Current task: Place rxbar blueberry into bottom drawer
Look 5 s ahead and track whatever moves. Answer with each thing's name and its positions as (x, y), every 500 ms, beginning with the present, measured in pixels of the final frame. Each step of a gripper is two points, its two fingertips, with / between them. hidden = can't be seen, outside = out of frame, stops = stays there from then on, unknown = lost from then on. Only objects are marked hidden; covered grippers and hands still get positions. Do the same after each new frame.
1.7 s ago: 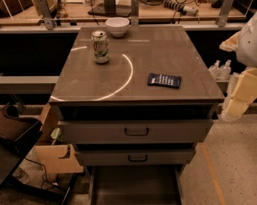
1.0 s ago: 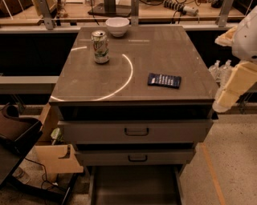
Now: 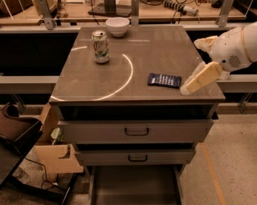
robot gripper with yellow fingers: (184, 92)/(195, 43) (177, 92)/(191, 47) (170, 94)/(186, 50) (167, 91)/(182, 51) (168, 86)/(182, 50) (167, 85)/(179, 50) (167, 88)/(177, 52) (168, 94)/(177, 57) (168, 96)/(174, 64) (167, 95)/(170, 70) (165, 91)/(168, 73)

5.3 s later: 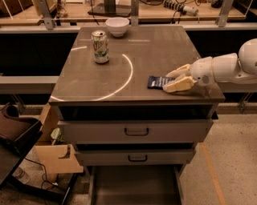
dark blue rxbar blueberry: (164, 83) (166, 83) (177, 82) (194, 87) (209, 109) (224, 131) (229, 156) (221, 163) (212, 171) (189, 183) (166, 196)
robot gripper with yellow fingers: (165, 88)/(167, 76) (166, 88)/(168, 76) (178, 87)/(181, 74) (195, 93)/(199, 80) (210, 116)/(214, 101) (225, 139)/(229, 122) (228, 164)/(233, 147) (219, 170)/(226, 154) (209, 177)/(215, 162) (189, 188)/(194, 178) (169, 198)/(173, 193)

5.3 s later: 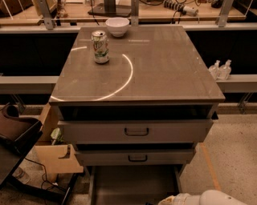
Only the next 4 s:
dark blue rxbar blueberry: (151, 203) (145, 201) (129, 191) (119, 186) (110, 184) (109, 188) (109, 193) stops
robot gripper with yellow fingers: (155, 203)/(159, 203) (144, 203)/(148, 195) (127, 196)/(134, 185) (117, 191)/(123, 180) (109, 188)/(114, 178) (108, 193)/(113, 182) (108, 197)/(113, 187) stops

